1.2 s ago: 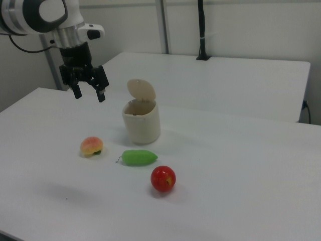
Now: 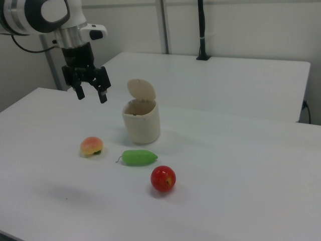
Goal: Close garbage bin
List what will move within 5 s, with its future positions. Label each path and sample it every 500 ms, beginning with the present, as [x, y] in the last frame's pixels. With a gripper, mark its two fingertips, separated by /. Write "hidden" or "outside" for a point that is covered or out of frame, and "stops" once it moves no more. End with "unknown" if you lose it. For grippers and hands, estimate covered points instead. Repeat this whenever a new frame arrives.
cream garbage bin lid: [141, 90] [141, 90] [141, 90] [141, 90] [141, 90] [141, 90] [141, 91] [141, 94] [140, 100] [140, 104] [140, 105]
black robot gripper: [81, 98]/[104, 102] [91, 104]/[96, 104] [106, 93]/[109, 93] [122, 81]/[124, 82] [137, 69]/[138, 70] [137, 73]/[138, 74] [137, 76]/[138, 78] [136, 84]/[137, 85] [134, 97]/[136, 99] [134, 106]/[136, 107] [134, 108]/[136, 110]

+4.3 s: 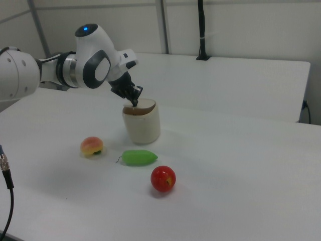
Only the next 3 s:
black robot gripper: [133, 104]/[135, 106] [134, 107]/[136, 108] [134, 109]/[136, 111] [127, 110]/[129, 111] [110, 107]/[113, 108] [100, 105]/[106, 106] [95, 103]/[105, 104]

